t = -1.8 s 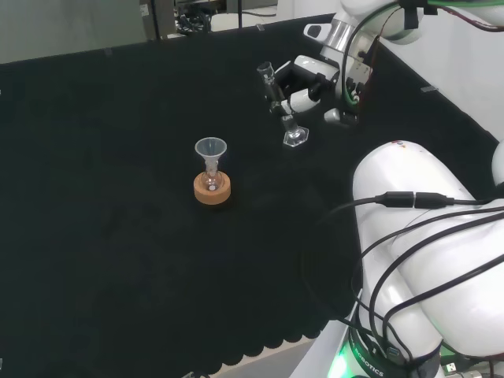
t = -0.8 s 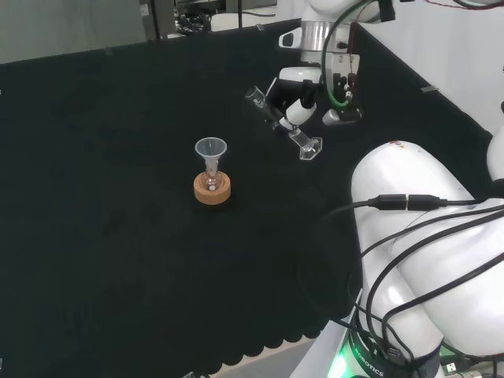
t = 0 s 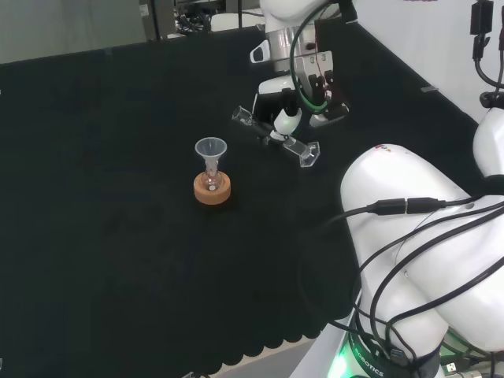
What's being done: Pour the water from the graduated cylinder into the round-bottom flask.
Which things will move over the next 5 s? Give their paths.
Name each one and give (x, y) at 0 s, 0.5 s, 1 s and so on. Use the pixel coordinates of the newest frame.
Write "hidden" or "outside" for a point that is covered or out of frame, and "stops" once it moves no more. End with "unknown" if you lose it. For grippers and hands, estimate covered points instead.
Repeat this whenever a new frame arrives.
clear glass graduated cylinder: (275, 135) (274, 136) (270, 139) (270, 139) (269, 138) (268, 138) (267, 138) (266, 139) (264, 140) stops
robot's hand: (272, 142) (272, 143) (262, 149) (262, 149) (261, 150) (262, 151) (262, 149) (262, 150) (266, 147) (260, 151) (259, 150)

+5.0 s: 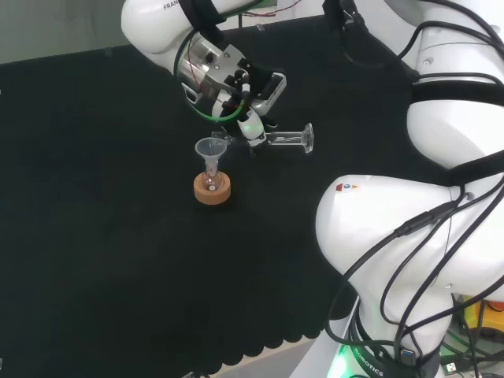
robot's hand: (259, 150) (260, 150) (265, 144) (263, 149) (267, 143) (263, 146) stops

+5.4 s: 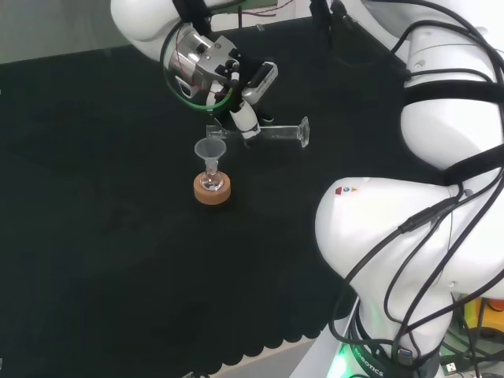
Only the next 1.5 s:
clear glass graduated cylinder: (257, 132) (256, 128) (255, 124) (261, 120)
robot's hand: (255, 144) (253, 140) (251, 136) (255, 132)

